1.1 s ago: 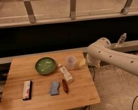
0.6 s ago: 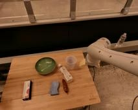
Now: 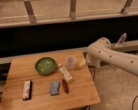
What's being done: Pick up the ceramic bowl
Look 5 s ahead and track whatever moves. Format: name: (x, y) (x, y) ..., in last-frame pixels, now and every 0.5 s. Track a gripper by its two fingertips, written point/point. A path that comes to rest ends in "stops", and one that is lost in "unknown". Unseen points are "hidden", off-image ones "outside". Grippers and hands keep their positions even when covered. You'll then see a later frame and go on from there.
robot's right gripper: (81, 66)/(96, 66) (81, 66)/(96, 66) (81, 66)/(96, 66) (80, 64)/(95, 63) (70, 57)/(84, 55) (62, 55)/(76, 53) (62, 55)/(75, 52) (53, 49)/(65, 44) (45, 50)/(57, 43) (48, 58)/(59, 52) (48, 58)/(59, 52)

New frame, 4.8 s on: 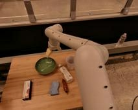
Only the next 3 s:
green ceramic bowl: (46, 66) (46, 66) (46, 66) (46, 66) (45, 65) (44, 64) (44, 63)
robot's right gripper: (48, 58)/(59, 52) (46, 61)/(57, 54) (46, 65)/(56, 59) (49, 66)/(58, 62) (52, 65)/(55, 64) (53, 62)/(53, 62) (52, 54)/(53, 54)

